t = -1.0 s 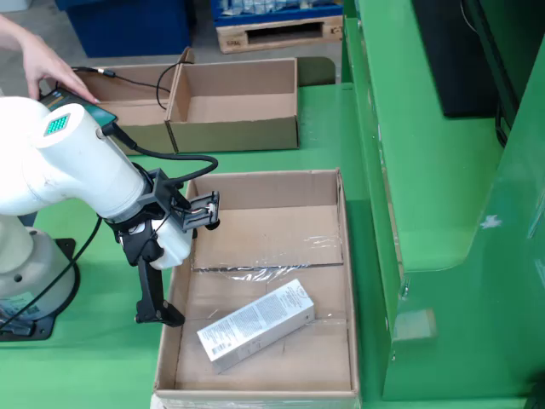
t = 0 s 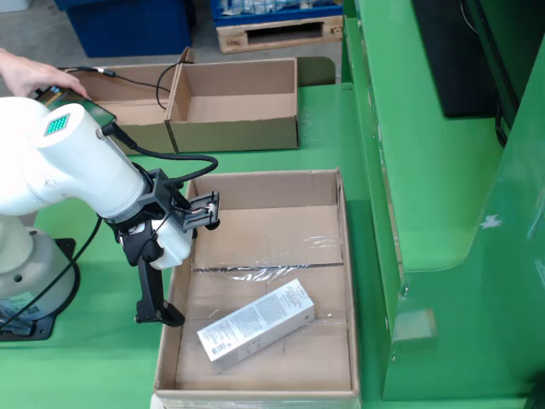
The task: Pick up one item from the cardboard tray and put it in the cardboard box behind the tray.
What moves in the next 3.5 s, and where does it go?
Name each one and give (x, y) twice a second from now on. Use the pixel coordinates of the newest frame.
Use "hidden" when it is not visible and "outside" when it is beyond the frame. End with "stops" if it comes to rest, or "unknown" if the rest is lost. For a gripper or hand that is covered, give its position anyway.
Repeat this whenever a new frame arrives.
black handheld device with cable: (73, 110) (15, 14) hidden hidden hidden hidden hidden hidden

